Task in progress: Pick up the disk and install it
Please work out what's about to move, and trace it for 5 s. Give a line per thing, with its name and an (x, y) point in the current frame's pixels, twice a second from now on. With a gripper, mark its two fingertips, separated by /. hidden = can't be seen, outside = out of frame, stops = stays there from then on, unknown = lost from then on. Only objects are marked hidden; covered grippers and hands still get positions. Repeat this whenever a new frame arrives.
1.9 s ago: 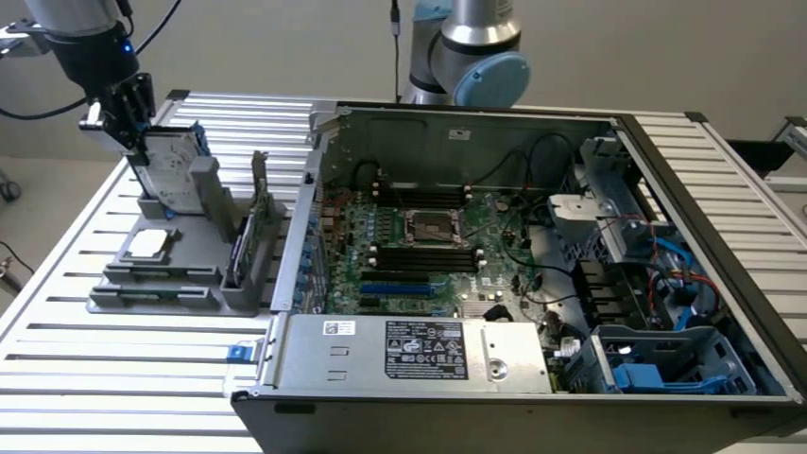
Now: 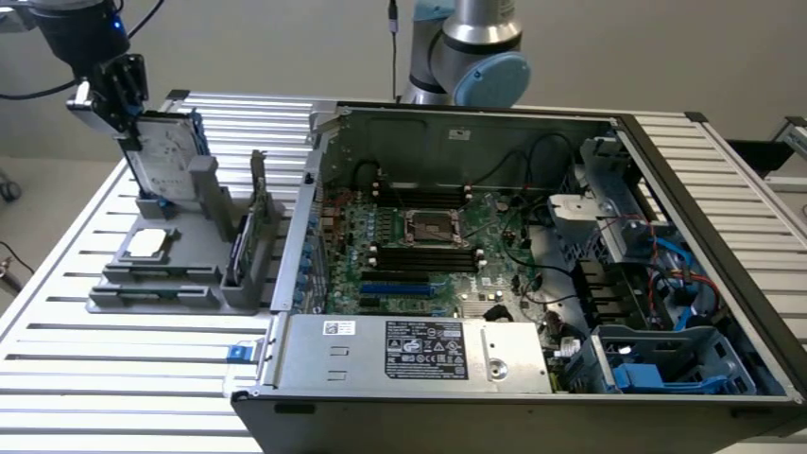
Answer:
hard disk in blue caddy: (171, 160) (171, 158) (169, 154) (167, 148) (165, 142) (163, 135) (160, 119) (158, 103) (158, 88) (162, 73) (167, 62)
black two-finger gripper: (132, 150)/(137, 143) (132, 148)/(137, 140) (130, 144)/(135, 136) (127, 138)/(132, 130) (124, 132)/(130, 125) (120, 124)/(126, 117) (114, 108)/(121, 101) (113, 91)/(119, 84) (113, 75)/(119, 67) (115, 59)/(122, 52) (119, 46)/(125, 39)

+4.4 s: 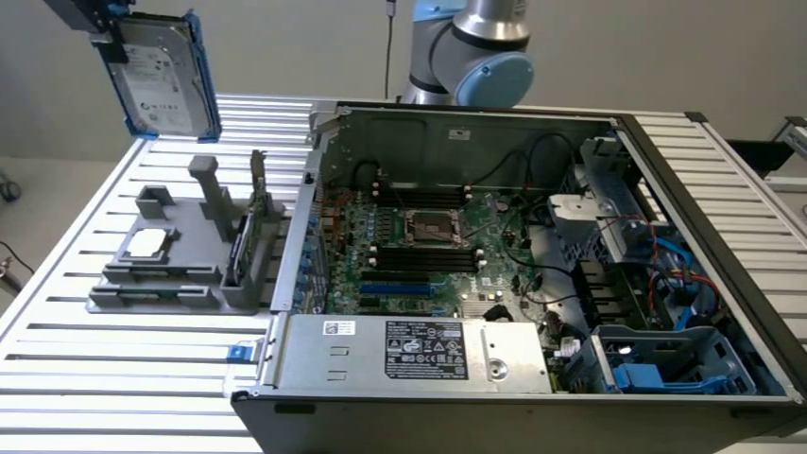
hard disk in blue caddy: (161, 76) (166, 64) (174, 55) (185, 49) (204, 48) (223, 47) (241, 46) (260, 45) (280, 46) (299, 47) (315, 49)
black two-finger gripper: (115, 62)/(121, 54) (118, 48)/(125, 42) (125, 38)/(131, 31) (134, 29)/(140, 23) (154, 27)/(160, 21) (175, 26)/(180, 20) (195, 24)/(200, 18) (216, 23)/(221, 16) (237, 24)/(242, 18) (257, 26)/(261, 20) (272, 27)/(276, 21)

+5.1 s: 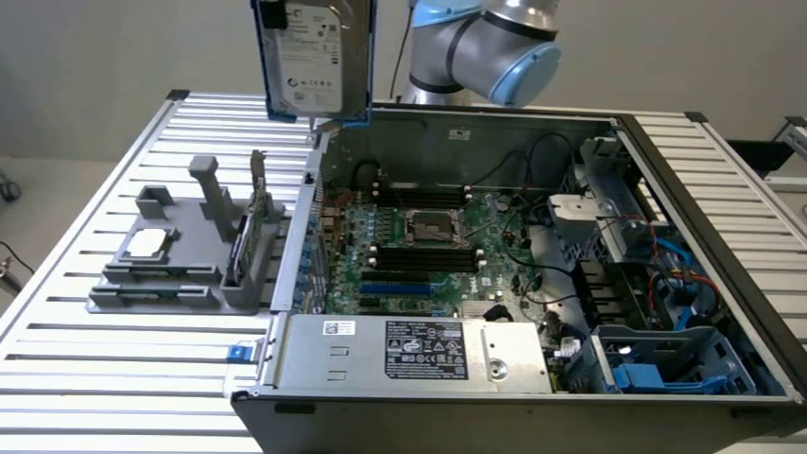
hard disk in blue caddy: (318, 49) (333, 51) (349, 53) (364, 55) (380, 58) (397, 61) (413, 65) (432, 69) (453, 74) (477, 79) (506, 87)
black two-finger gripper: (275, 28)/(279, 21) (291, 30)/(295, 23) (308, 32)/(311, 25) (324, 34)/(327, 27) (339, 37)/(341, 30) (355, 40)/(356, 32) (372, 44)/(372, 35) (390, 49)/(390, 40) (411, 54)/(411, 45) (436, 61)/(435, 50) (464, 68)/(462, 58)

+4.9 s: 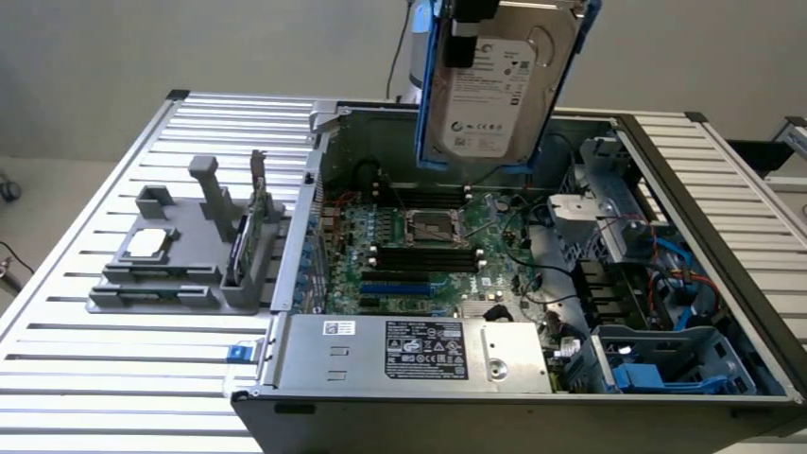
hard disk in blue caddy: (501, 86) (526, 92) (551, 98) (576, 105) (603, 113) (627, 122) (647, 130) (664, 140) (681, 152) (699, 164) (714, 176)
black two-finger gripper: (459, 67)/(456, 57) (486, 74)/(483, 64) (512, 82)/(508, 72) (537, 91)/(532, 79) (562, 100)/(557, 89) (585, 110)/(578, 99) (604, 121)/(596, 108) (621, 134)/(613, 121) (639, 147)/(630, 134) (658, 160)/(648, 146) (682, 175)/(671, 160)

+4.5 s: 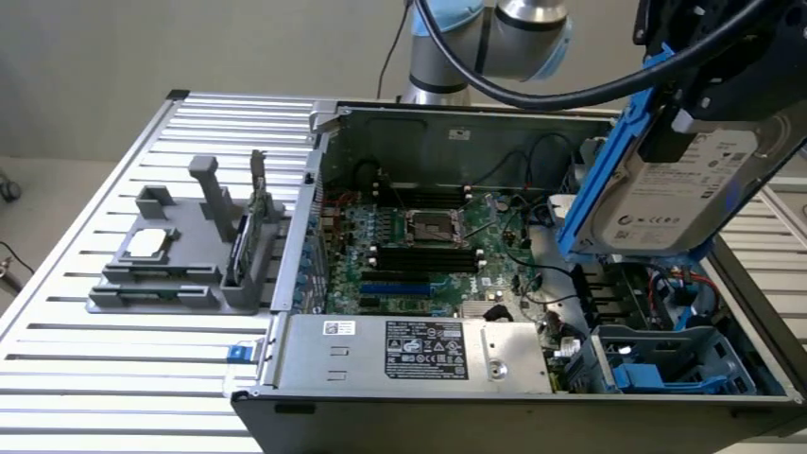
hard disk in blue caddy: (699, 164) (714, 176) (730, 188) (748, 200) (758, 212) (756, 224) (750, 237) (743, 247) (737, 257) (729, 267) (725, 273)
black two-finger gripper: (658, 160)/(648, 146) (682, 175)/(671, 160) (706, 189)/(694, 174) (729, 199)/(716, 184) (738, 211)/(725, 196) (738, 224)/(724, 209) (734, 237)/(722, 222) (730, 248)/(717, 233) (725, 260)/(713, 244) (720, 271)/(709, 255) (717, 275)/(706, 260)

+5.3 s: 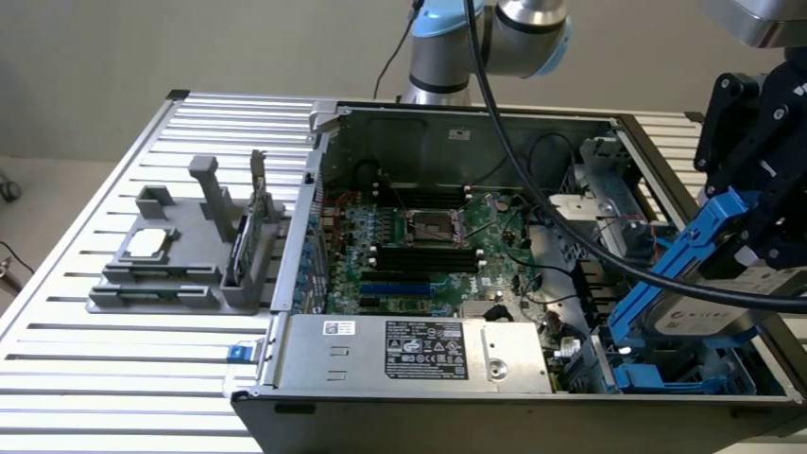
hard disk in blue caddy: (724, 276) (720, 282) (717, 286) (715, 290) (713, 293) (711, 296) (708, 300) (705, 305) (702, 310) (700, 313) (698, 315)
black two-finger gripper: (716, 277)/(705, 262) (713, 281)/(702, 266) (710, 285)/(699, 270) (709, 288)/(697, 273) (707, 291)/(695, 276) (705, 294)/(694, 279) (702, 297)/(691, 282) (699, 301)/(689, 286) (695, 305)/(685, 290) stops

